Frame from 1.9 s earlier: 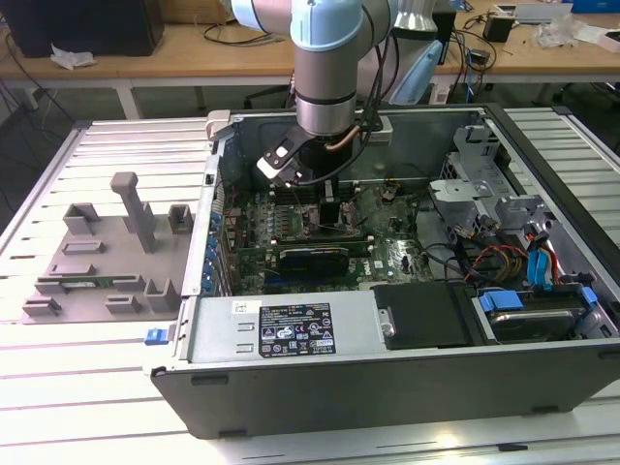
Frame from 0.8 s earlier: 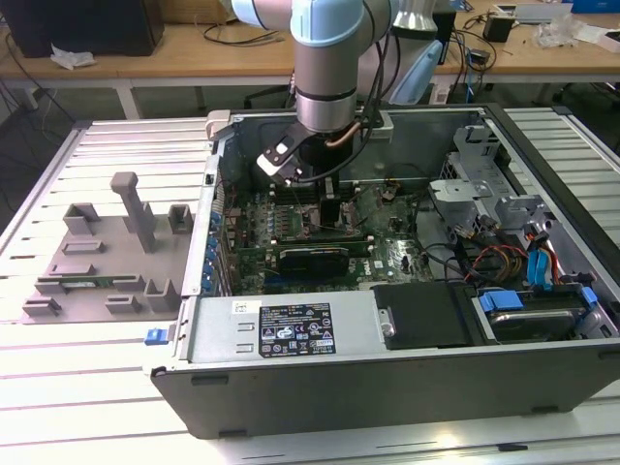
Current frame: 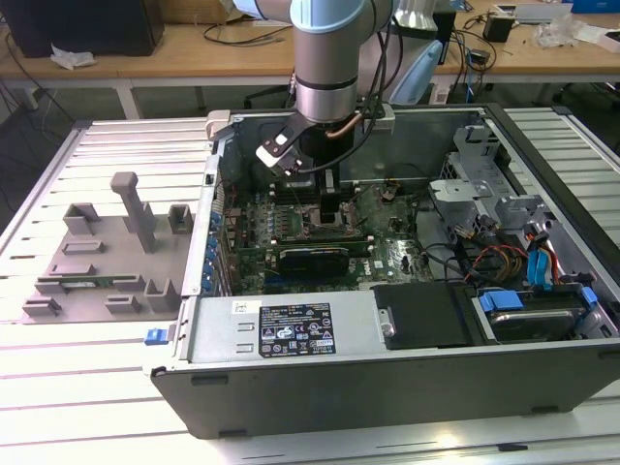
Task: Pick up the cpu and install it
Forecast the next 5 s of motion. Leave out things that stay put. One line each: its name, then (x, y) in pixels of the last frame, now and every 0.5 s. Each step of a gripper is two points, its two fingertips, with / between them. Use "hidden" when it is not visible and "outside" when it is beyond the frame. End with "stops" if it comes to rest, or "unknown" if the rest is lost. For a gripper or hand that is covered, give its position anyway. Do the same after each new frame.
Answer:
gripper: (327, 223)/(325, 205) (327, 218)/(326, 212) (326, 215)/(326, 214) (327, 216)/(327, 216) (327, 220)/(327, 220) (327, 221)/(327, 220) (327, 219)/(327, 219) (327, 212)/(327, 212) (328, 204)/(328, 203) (328, 196)/(328, 196) (328, 196)/(328, 196)

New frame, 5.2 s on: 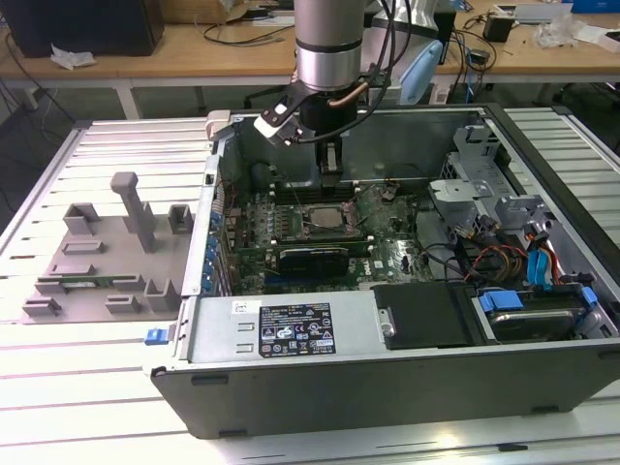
gripper: (328, 196)/(328, 196) (328, 196)/(328, 195) (328, 195)/(328, 195) (328, 195)/(328, 195) (329, 193)/(329, 193) (329, 189)/(329, 189) (329, 183)/(329, 183) (329, 181)/(329, 181) (330, 181)/(330, 181) (334, 181)/(334, 181) (338, 181)/(338, 181)

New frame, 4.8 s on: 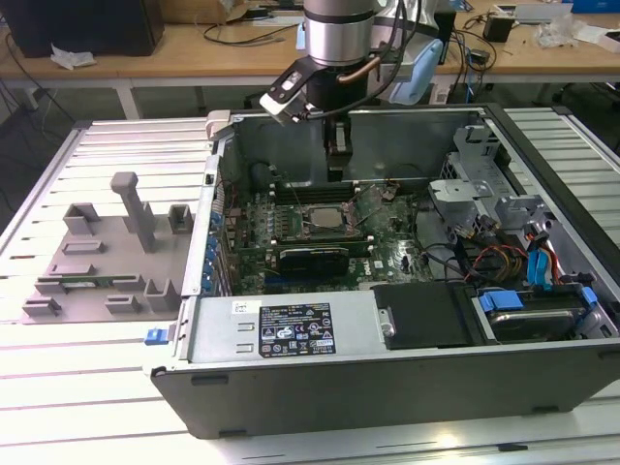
gripper: (336, 181)/(336, 181) (343, 181)/(343, 181) (354, 181)/(354, 181) (367, 181)/(367, 181) (377, 181)/(377, 181) (386, 182)/(386, 182) (394, 187)/(394, 187) (393, 196)/(393, 196) (392, 201)/(392, 201) stops

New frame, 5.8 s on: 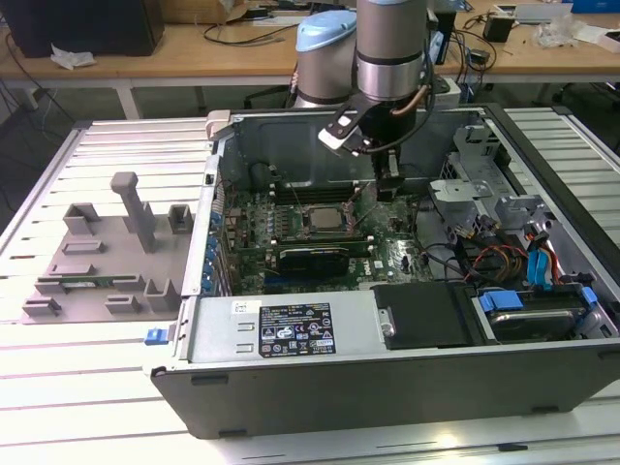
metal CPU socket cover: (363, 203) (357, 203) (351, 202) (345, 205) (338, 210) (332, 215) (326, 219) stops
gripper: (383, 201)/(383, 200) (378, 200)/(378, 200) (372, 199)/(372, 199) (367, 198)/(367, 198) (363, 197)/(363, 197) (356, 196)/(356, 196) (353, 196)/(353, 196) (351, 196)/(351, 196) (338, 199)/(338, 199) (328, 200)/(328, 200) (328, 200)/(328, 200)

